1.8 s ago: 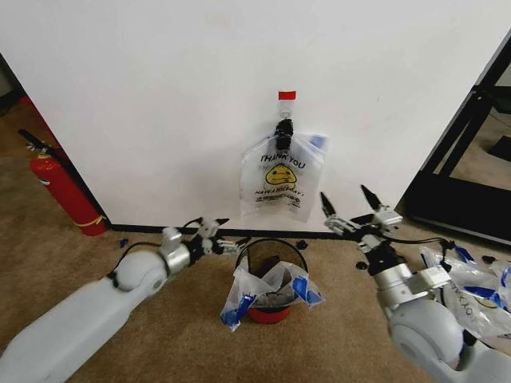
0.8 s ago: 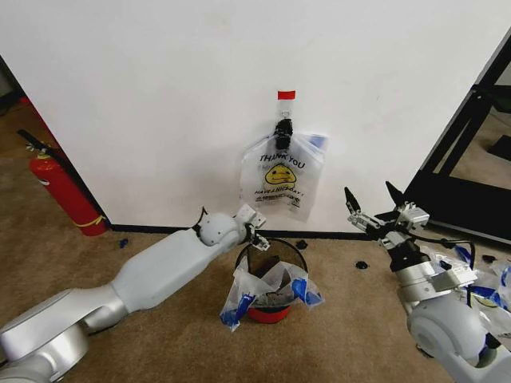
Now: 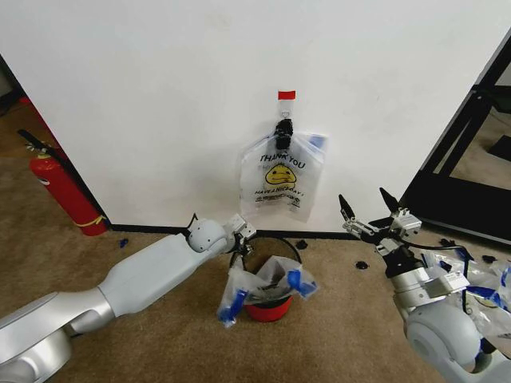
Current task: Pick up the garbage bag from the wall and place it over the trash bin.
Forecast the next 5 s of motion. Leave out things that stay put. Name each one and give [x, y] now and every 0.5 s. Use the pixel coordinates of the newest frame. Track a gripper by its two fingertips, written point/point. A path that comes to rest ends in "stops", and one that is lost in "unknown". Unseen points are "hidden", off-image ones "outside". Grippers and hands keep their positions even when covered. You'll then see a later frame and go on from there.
red and black trash bin: [266, 278] [255, 266] [247, 273] [241, 280] [243, 283] stops
translucent plastic bag with blue handles: [266, 287] [271, 281] [266, 277] [263, 275] [266, 280] [265, 286] [265, 289] [265, 289] [265, 289] [263, 283] [261, 281]
robot's left gripper: [248, 244]/[252, 248] [229, 246]/[230, 247] [210, 257]/[211, 256] [211, 279]/[212, 278] [209, 279]/[214, 276] [195, 274]/[215, 265] [210, 256]/[242, 250] [242, 267]/[274, 274] [247, 271]/[276, 282] [227, 267]/[255, 279] [218, 267]/[246, 278]
robot's right gripper: [378, 189]/[343, 197] [370, 199]/[337, 204] [364, 200]/[334, 202] [361, 206]/[331, 208] [360, 209]/[330, 210] [356, 212]/[327, 214] [358, 214]/[329, 217] [353, 209]/[328, 217] [354, 213]/[328, 220] [328, 248]/[304, 251] [304, 273]/[283, 270]

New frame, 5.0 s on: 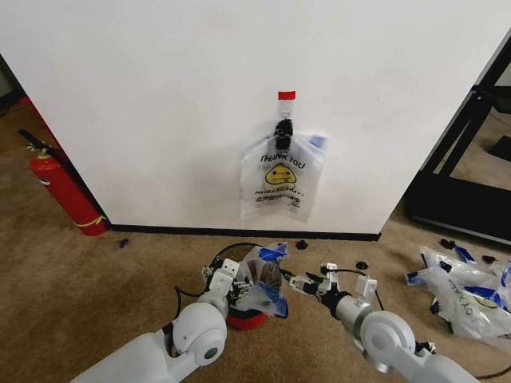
red and black trash bin: [244, 286] [244, 286] [245, 286] [248, 286] [251, 289] [257, 273] [262, 255] [263, 248] [259, 252] [260, 253] [258, 262]
translucent plastic bag with blue handles: [261, 281] [261, 281] [262, 282] [265, 283] [271, 283] [277, 272] [281, 260] [280, 255] [278, 258] stops
robot's left gripper: [218, 267]/[246, 278] [220, 267]/[247, 279] [222, 267]/[250, 279] [223, 267]/[250, 279] [224, 270]/[253, 282] [222, 244]/[254, 258] [248, 205]/[269, 235] [264, 215]/[279, 245] [274, 215]/[285, 235] [280, 223]/[282, 227] [258, 199]/[258, 199]
robot's right gripper: [304, 273]/[283, 270] [299, 274]/[277, 272] [288, 280]/[266, 279] [282, 282]/[266, 282] [279, 279]/[276, 279] [283, 260]/[283, 260] [296, 235]/[295, 235] [292, 235]/[292, 235] [288, 239]/[288, 239] [290, 239]/[289, 239] [286, 243]/[286, 243]

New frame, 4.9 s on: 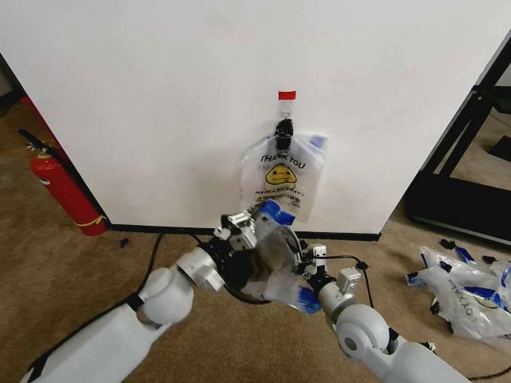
red and black trash bin: [259, 262] [258, 265] [259, 259] [262, 251] [263, 247] [263, 247] [263, 251] [259, 251] [261, 248] [265, 245] [266, 245]
translucent plastic bag with blue handles: [278, 259] [272, 256] [272, 252] [275, 247] [275, 243] [273, 241] [273, 244] [269, 245] [270, 242] [275, 239] [275, 239]
robot's left gripper: [264, 205]/[264, 206] [234, 195]/[234, 195] [226, 205]/[226, 205] [220, 204]/[226, 214] [209, 188]/[227, 213] [243, 242]/[277, 248] [246, 277]/[278, 273] [270, 273]/[299, 268] [269, 269]/[286, 266] [267, 270]/[273, 270] [266, 270]/[278, 269]
robot's right gripper: [287, 242]/[287, 242] [285, 244]/[285, 244] [289, 234]/[289, 234] [291, 231]/[291, 231] [293, 234]/[293, 234] [295, 240]/[295, 240] [296, 245]/[295, 245] [292, 245]/[292, 245] [293, 241]/[293, 241] [297, 238]/[297, 238] [300, 236]/[299, 236]

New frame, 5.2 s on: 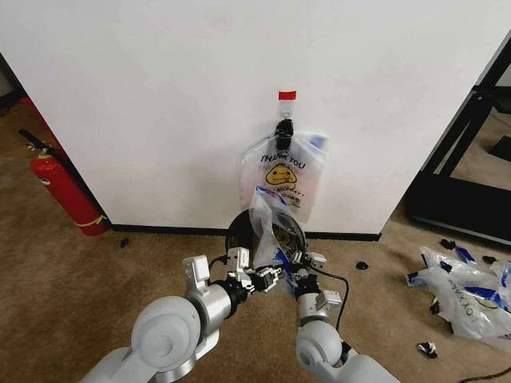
red and black trash bin: [266, 245] [263, 247] [265, 243] [267, 238] [269, 233] [267, 234] [267, 235] [268, 231] [277, 216] [280, 206] [275, 212]
translucent plastic bag with blue handles: [275, 239] [273, 239] [275, 237] [276, 232] [278, 228] [276, 228] [275, 230] [277, 227] [283, 218] [285, 216] [280, 219]
robot's left gripper: [271, 268]/[283, 267] [270, 267]/[282, 266] [256, 262]/[269, 262] [261, 264]/[278, 268] [276, 267]/[293, 271] [280, 263]/[295, 266] [282, 257]/[287, 258] [277, 260]/[277, 260] [254, 254]/[255, 254] [252, 252]/[252, 252] [240, 244]/[240, 244]
robot's right gripper: [298, 237]/[298, 237] [295, 238]/[295, 238] [297, 234]/[297, 234] [305, 227]/[305, 227] [303, 226]/[303, 226] [299, 227]/[298, 227] [298, 229]/[298, 229] [300, 228]/[300, 228] [308, 218]/[308, 218] [310, 210]/[310, 210] [304, 214]/[304, 214]

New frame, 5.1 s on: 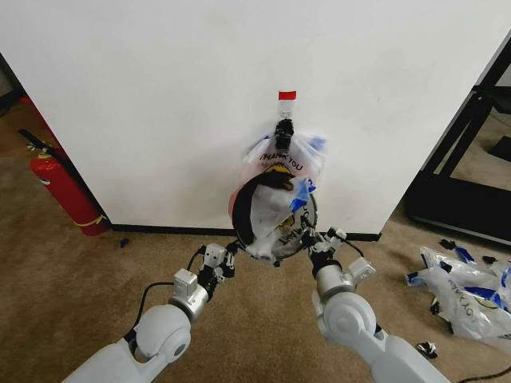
red and black trash bin: [273, 215] [281, 219] [283, 217] [277, 224] [268, 232] [261, 237] [258, 242] [259, 248] [261, 252] stops
translucent plastic bag with blue handles: [279, 219] [280, 226] [284, 223] [280, 230] [272, 238] [264, 242] [260, 247] [261, 250] [263, 254] stops
robot's left gripper: [238, 242]/[238, 242] [232, 242]/[232, 242] [229, 254]/[240, 263] [226, 228]/[254, 251] [235, 230]/[260, 247] [242, 227]/[251, 233] [239, 226]/[239, 226] [234, 218]/[234, 218] [228, 216]/[228, 216] [223, 217]/[223, 217] [233, 229]/[233, 229]
robot's right gripper: [303, 217]/[303, 217] [310, 222]/[309, 222] [311, 218]/[311, 218] [307, 225]/[307, 225] [292, 231]/[292, 231] [288, 232]/[288, 232] [287, 234]/[287, 234] [290, 236]/[290, 236] [292, 241]/[292, 241] [291, 241]/[291, 241] [295, 230]/[295, 230]

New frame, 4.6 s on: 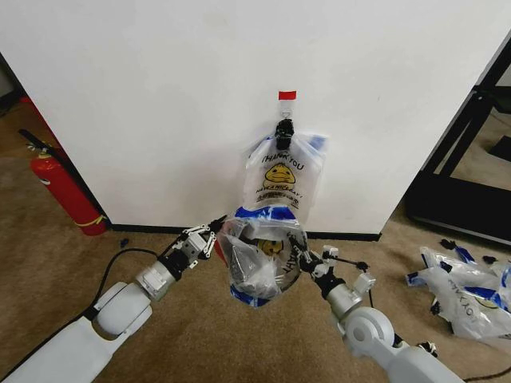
red and black trash bin: [260, 255] [258, 255] [256, 255] [263, 250] [266, 249] [260, 253] [257, 256] [252, 265] [249, 271] [254, 261] [271, 236]
translucent plastic bag with blue handles: [262, 255] [262, 256] [261, 257] [267, 253] [268, 252] [261, 259] [259, 262] [251, 266] [246, 270] [253, 263] [272, 236]
robot's left gripper: [224, 218]/[224, 218] [230, 228]/[230, 228] [230, 221]/[230, 221] [217, 215]/[227, 230] [233, 203]/[254, 235] [239, 219]/[246, 232] [244, 229]/[244, 229] [237, 215]/[237, 215] [222, 218]/[222, 219] [214, 215]/[217, 220] [183, 198]/[205, 212]
robot's right gripper: [291, 238]/[291, 238] [295, 230]/[295, 230] [285, 238]/[285, 238] [301, 225]/[301, 225] [288, 238]/[288, 238] [284, 239]/[284, 239] [286, 236]/[286, 236] [280, 245]/[280, 245] [274, 248]/[274, 248] [282, 240]/[282, 240] [296, 232]/[296, 232]

